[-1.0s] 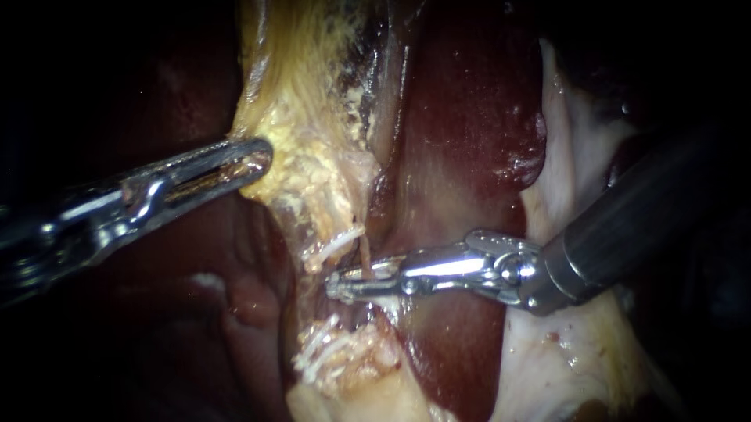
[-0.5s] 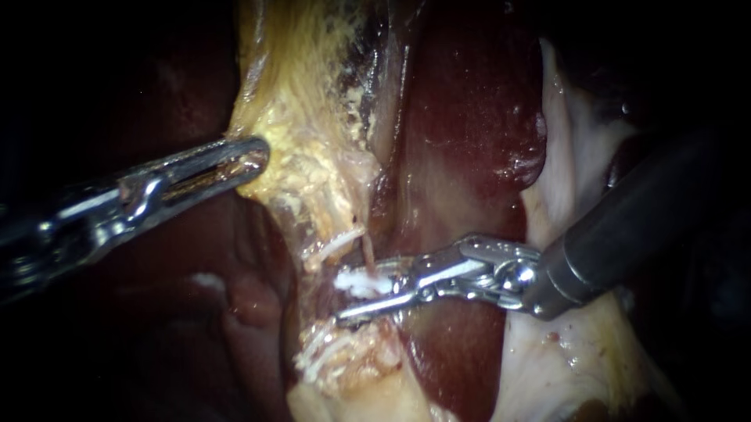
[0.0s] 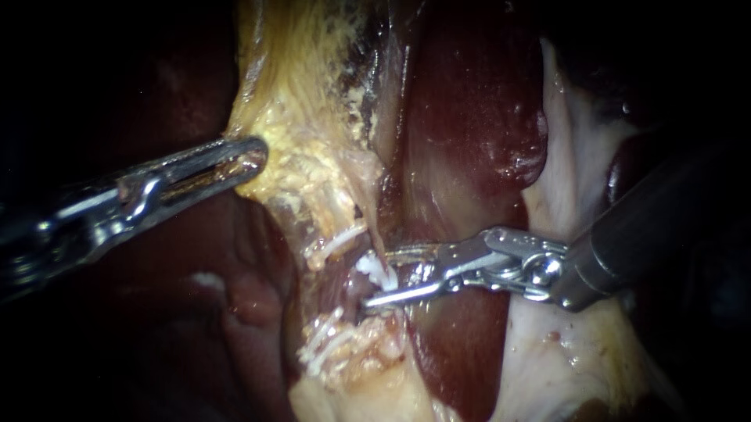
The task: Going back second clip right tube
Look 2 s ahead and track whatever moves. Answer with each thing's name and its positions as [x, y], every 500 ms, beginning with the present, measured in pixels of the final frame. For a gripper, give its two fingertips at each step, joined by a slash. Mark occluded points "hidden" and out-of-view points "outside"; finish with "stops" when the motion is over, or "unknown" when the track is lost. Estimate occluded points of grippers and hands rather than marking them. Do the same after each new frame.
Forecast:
white surgical clip: [377, 270] [385, 273] [384, 276] [384, 278] [387, 282]
right gripper: [378, 253]/[365, 305] [408, 251]/[401, 299] [422, 230]/[421, 289] [435, 210]/[441, 278] [441, 197]/[451, 271]

